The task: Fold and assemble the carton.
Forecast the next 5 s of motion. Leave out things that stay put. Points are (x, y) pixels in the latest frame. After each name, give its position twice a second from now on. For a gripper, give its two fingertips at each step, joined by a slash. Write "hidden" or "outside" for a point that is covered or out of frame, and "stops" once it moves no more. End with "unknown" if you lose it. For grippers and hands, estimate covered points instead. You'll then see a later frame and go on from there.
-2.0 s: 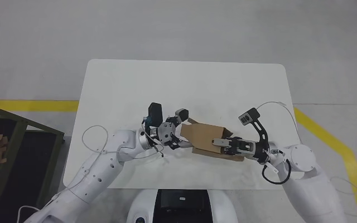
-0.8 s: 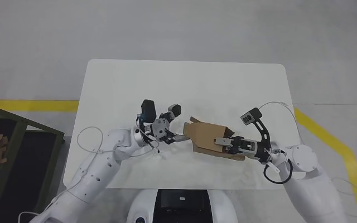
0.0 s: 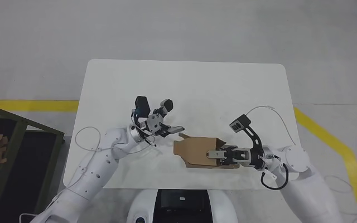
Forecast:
robot's left gripper: (171, 101)/(183, 130) (177, 107)/(185, 140) (180, 109)/(188, 143) (182, 109)/(189, 143) (183, 110)/(190, 144) (182, 110)/(189, 144) (167, 102)/(177, 135) (177, 105)/(185, 142) (177, 107)/(186, 142) (176, 108)/(184, 142) (176, 105)/(184, 140)

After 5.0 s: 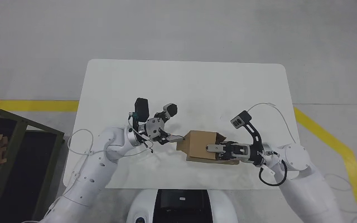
brown cardboard carton: (204, 146) (205, 146) (204, 147) (203, 147) (203, 147) (201, 151) (190, 154) (188, 147) (189, 144) (190, 143) (191, 142)
robot's left gripper: (176, 105)/(184, 140) (180, 110)/(187, 145) (183, 112)/(189, 147) (184, 111)/(190, 147) (185, 109)/(191, 145) (171, 113)/(179, 147) (169, 131)/(174, 167) (163, 132)/(165, 169) (171, 130)/(171, 166) (179, 126)/(182, 160) (184, 125)/(187, 160)
robot's right gripper: (206, 148)/(206, 148) (206, 147)/(206, 147) (204, 148)/(204, 148) (204, 148)/(204, 148) (204, 148)/(204, 148) (201, 154)/(201, 154) (188, 156)/(188, 156) (186, 146)/(186, 147) (202, 135)/(199, 140) (214, 149)/(210, 155) (211, 149)/(206, 155)

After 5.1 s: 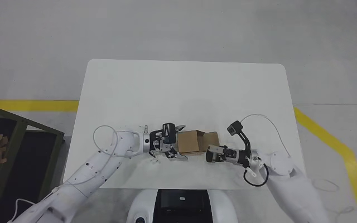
brown cardboard carton: (192, 142) (191, 144) (190, 145) (190, 145) (191, 143) (191, 143) (189, 143) (188, 143) (187, 145) (187, 148) (187, 149)
robot's right gripper: (210, 148)/(204, 153) (202, 148)/(195, 150) (199, 142)/(191, 146) (199, 138)/(190, 144) (217, 133)/(206, 139) (209, 132)/(201, 136) (206, 137)/(197, 141) (204, 140)/(193, 146) (201, 142)/(190, 148) (198, 142)/(187, 149) (197, 142)/(187, 149)

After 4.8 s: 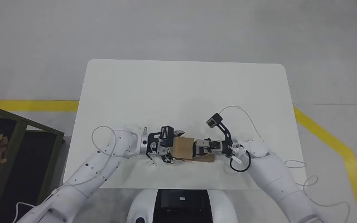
brown cardboard carton: (187, 149) (188, 149) (189, 150) (190, 150) (190, 150) (190, 151) (189, 151) (188, 153) (192, 156) (197, 158) (197, 158)
robot's right gripper: (197, 142)/(187, 149) (200, 139)/(190, 146) (216, 134)/(211, 138) (224, 149)/(221, 154) (222, 158)/(217, 161) (218, 157)/(213, 160) (215, 152)/(208, 156) (209, 145)/(200, 150) (214, 136)/(210, 141) (227, 142)/(227, 147) (229, 165)/(226, 167)

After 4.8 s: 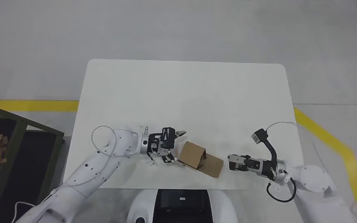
brown cardboard carton: (197, 158) (197, 157) (196, 155) (188, 148) (186, 145) (185, 145) (186, 145) (186, 147) (185, 147) stops
robot's left gripper: (186, 131)/(184, 167) (189, 132)/(186, 167) (187, 130)/(184, 165) (180, 129)/(180, 164) (171, 126)/(173, 159) (174, 126)/(176, 161) (178, 126)/(179, 160) stops
robot's right gripper: (229, 157)/(227, 160) (228, 173)/(224, 176) (219, 169)/(214, 174) (209, 147)/(204, 153) (210, 132)/(204, 139) (209, 135)/(207, 143) (212, 142)/(209, 150) (209, 149)/(205, 157) (208, 147)/(201, 154) (202, 143)/(195, 151) (200, 141)/(192, 149)

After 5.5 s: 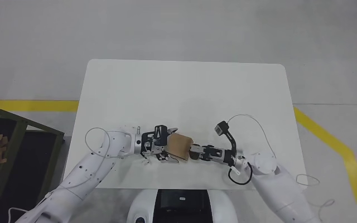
robot's right gripper: (191, 148)/(189, 151) (192, 152)/(192, 154) (192, 152)/(192, 154) (190, 154)/(190, 155) (190, 155)/(191, 156) (190, 155)/(191, 156) (189, 155)/(190, 156) (188, 156)/(190, 157) (187, 157)/(189, 157) (185, 155)/(187, 156) (183, 151)/(185, 152)

